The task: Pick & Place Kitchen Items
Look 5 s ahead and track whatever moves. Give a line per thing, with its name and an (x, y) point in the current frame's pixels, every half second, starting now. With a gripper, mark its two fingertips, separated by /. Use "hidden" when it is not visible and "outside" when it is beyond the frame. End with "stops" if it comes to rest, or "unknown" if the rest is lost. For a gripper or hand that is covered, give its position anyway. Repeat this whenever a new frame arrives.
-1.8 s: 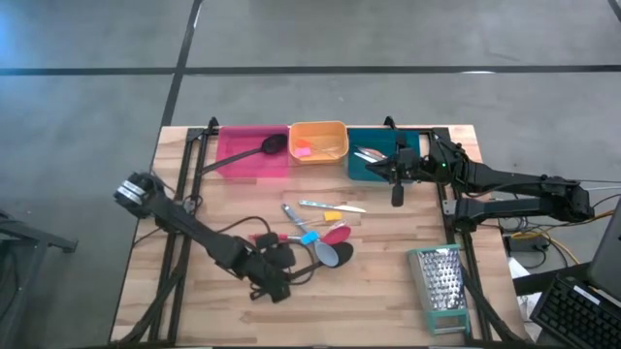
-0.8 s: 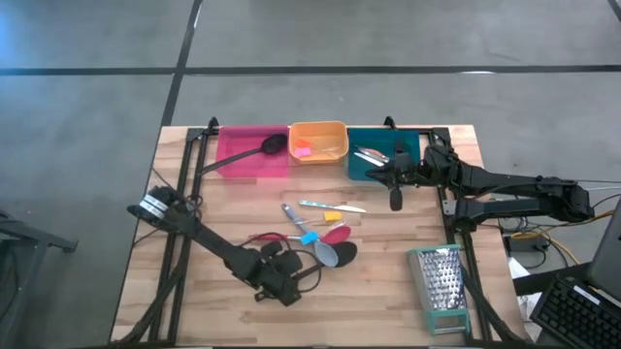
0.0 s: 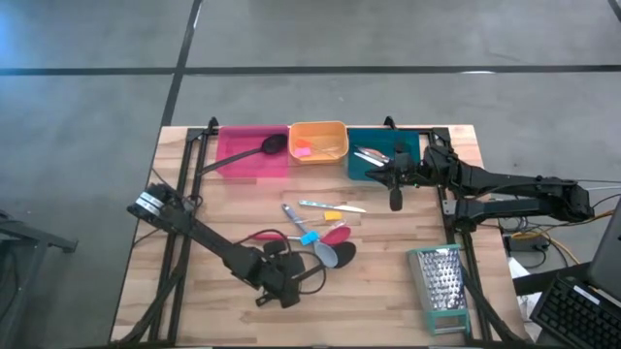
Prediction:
black serving spoon: (310, 272) (310, 272) (310, 272) (309, 272) (307, 271) (307, 272) (307, 272) (307, 271) (310, 279) (314, 283) (295, 217)
robot's left gripper: (297, 268)/(300, 280) (297, 269)/(302, 280) (297, 270)/(302, 282) (293, 271)/(297, 282) (291, 268)/(293, 280) (297, 273)/(299, 285) (294, 274)/(297, 285) (289, 273)/(292, 284) (289, 278)/(290, 284) (291, 285)/(290, 291) (269, 206)/(271, 212)

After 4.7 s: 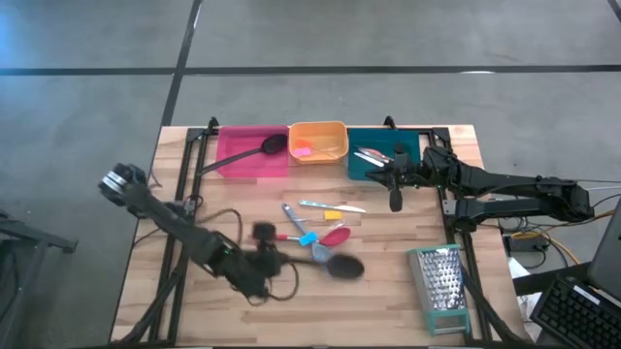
black serving spoon: (312, 263) (283, 187) (266, 157) (256, 156) (246, 156) stops
robot's left gripper: (288, 257)/(287, 263) (257, 180)/(259, 185) (233, 152)/(236, 157) (225, 154)/(227, 158) (226, 160)/(228, 165) (228, 165)/(230, 169) (224, 156)/(231, 168) (225, 154)/(233, 165) (246, 159)/(252, 170) (272, 194)/(273, 209) (279, 223)/(280, 239)

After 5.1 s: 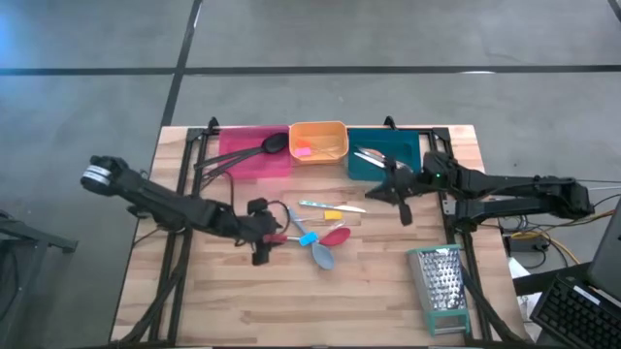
blue brush with clear handle: (320, 233) (320, 233) (320, 233) (320, 232) (320, 231) (321, 230) (322, 228) (323, 223) (324, 219) (317, 192) (316, 144)
robot's left gripper: (282, 226)/(283, 242) (291, 231)/(292, 247) (305, 236)/(304, 251) (306, 232)/(305, 246) (306, 231)/(305, 243) (306, 238)/(306, 238) (304, 235)/(304, 235) (305, 222)/(305, 222) (307, 220)/(307, 220) (295, 194)/(295, 194) (294, 144)/(294, 144)
robot's right gripper: (365, 195)/(365, 195) (367, 207)/(367, 207) stops

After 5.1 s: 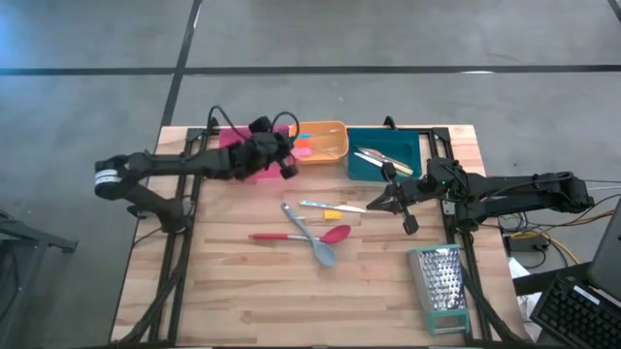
blue brush with clear handle: (316, 134) (319, 132) (320, 139) (318, 147) (317, 153) (315, 156) hidden hidden hidden hidden hidden
robot's left gripper: (293, 138)/(293, 138) (297, 134)/(297, 134) (301, 144)/(301, 144) (299, 147)/(299, 147) (297, 145)/(300, 150) (312, 150)/(315, 156) (327, 177)/(327, 183) (328, 179)/(329, 183) (330, 163)/(331, 167) (327, 162)/(328, 166) (318, 189)/(318, 194)

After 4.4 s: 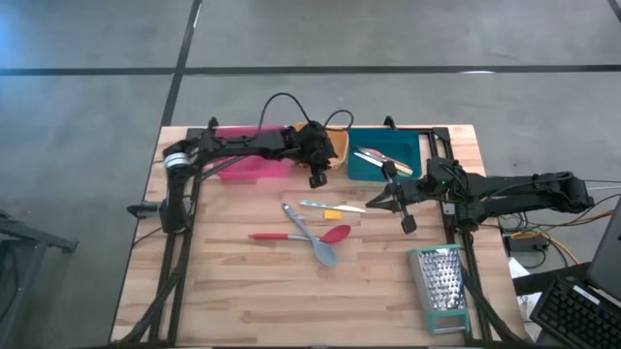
gray serving spoon: (311, 237) (311, 237) (311, 237) (311, 237) (311, 237) (311, 237) (311, 237) (311, 231) (311, 218) (310, 205) hidden
robot's left gripper: (328, 163)/(329, 167) (321, 180)/(321, 184) (299, 223)/(298, 228) (296, 233)/(295, 238) (302, 230)/(298, 239) (301, 225)/(299, 232) (302, 225)/(300, 232) (308, 225)/(305, 231) (306, 223)/(305, 226) (298, 198)/(297, 201) (278, 161)/(278, 164)

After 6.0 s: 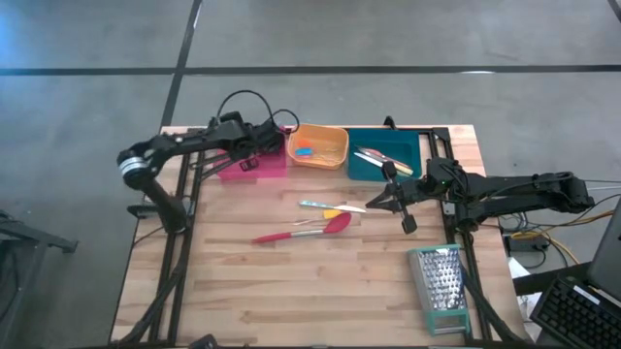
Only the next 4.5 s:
robot's left gripper: (237, 136)/(238, 139) (236, 146)/(237, 148) (234, 141)/(238, 151) (248, 155)/(254, 164) (277, 175)/(280, 187) (277, 188)/(281, 200) stops
robot's right gripper: (366, 206)/(366, 206) (366, 206)/(366, 206) (366, 206)/(366, 206) (366, 206)/(366, 206) (365, 204)/(365, 204) (341, 196)/(341, 195) (317, 199)/(318, 191) (312, 207)/(313, 195) (309, 207)/(310, 198) (310, 204)/(311, 201)

